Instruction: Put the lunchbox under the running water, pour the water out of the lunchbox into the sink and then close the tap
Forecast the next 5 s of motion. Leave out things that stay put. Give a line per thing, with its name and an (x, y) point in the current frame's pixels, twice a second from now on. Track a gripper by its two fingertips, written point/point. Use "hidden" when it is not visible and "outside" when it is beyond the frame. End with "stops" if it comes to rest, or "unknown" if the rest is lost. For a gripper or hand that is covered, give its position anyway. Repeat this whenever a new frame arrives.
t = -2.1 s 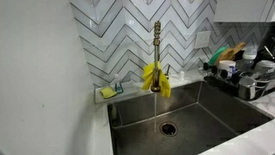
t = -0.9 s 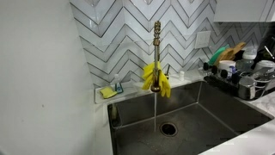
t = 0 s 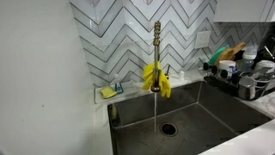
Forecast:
clear plastic lunchbox: hidden hidden hidden hidden hidden (260, 83) (261, 83) (248, 90) (216, 101) (186, 106) (177, 103)
gripper: outside outside outside outside outside outside outside outside (227, 111)/(226, 112) (200, 110)/(199, 110) (192, 108)/(191, 108)

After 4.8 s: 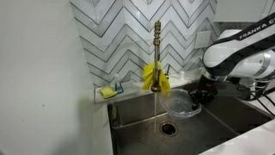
clear plastic lunchbox: (180, 104) (174, 102) (177, 102) (202, 99) (207, 82) (204, 72) (203, 56) (204, 51) (211, 62) (223, 68) (231, 68)
gripper: (195, 109)/(194, 109) (188, 108)/(187, 108) (191, 107)/(190, 107) (218, 98)/(217, 98) (221, 74)/(220, 75) (213, 58)/(213, 59) (211, 40)/(211, 41) (215, 35)/(215, 36) (224, 47)/(223, 48) (240, 59)/(239, 60) (251, 65)/(250, 66)

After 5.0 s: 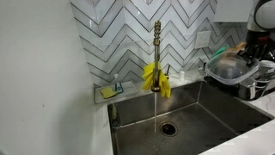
clear plastic lunchbox: (231, 68) (245, 70) (259, 72) (271, 74) hidden hidden hidden hidden hidden hidden hidden
gripper: (251, 65)/(250, 66) (266, 71)/(264, 71) (273, 77)/(273, 77) outside outside outside outside outside outside outside (240, 62)/(226, 56)

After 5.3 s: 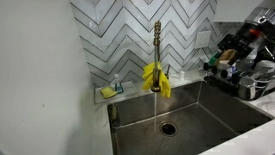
gripper: (229, 65)/(217, 59) (216, 67)/(206, 58) (192, 71)/(185, 62) (181, 68)/(175, 59) (176, 66)/(170, 58) (172, 67)/(167, 59) (170, 67)/(165, 59) (168, 67)/(163, 59) (167, 68)/(162, 60) (178, 66)/(171, 58) (191, 60)/(182, 54)

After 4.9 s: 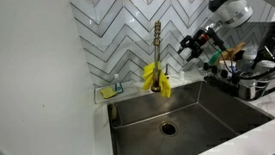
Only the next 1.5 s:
gripper: (187, 61)/(179, 54) (204, 56)/(195, 50) (228, 46)/(219, 39) (252, 44)/(240, 35)

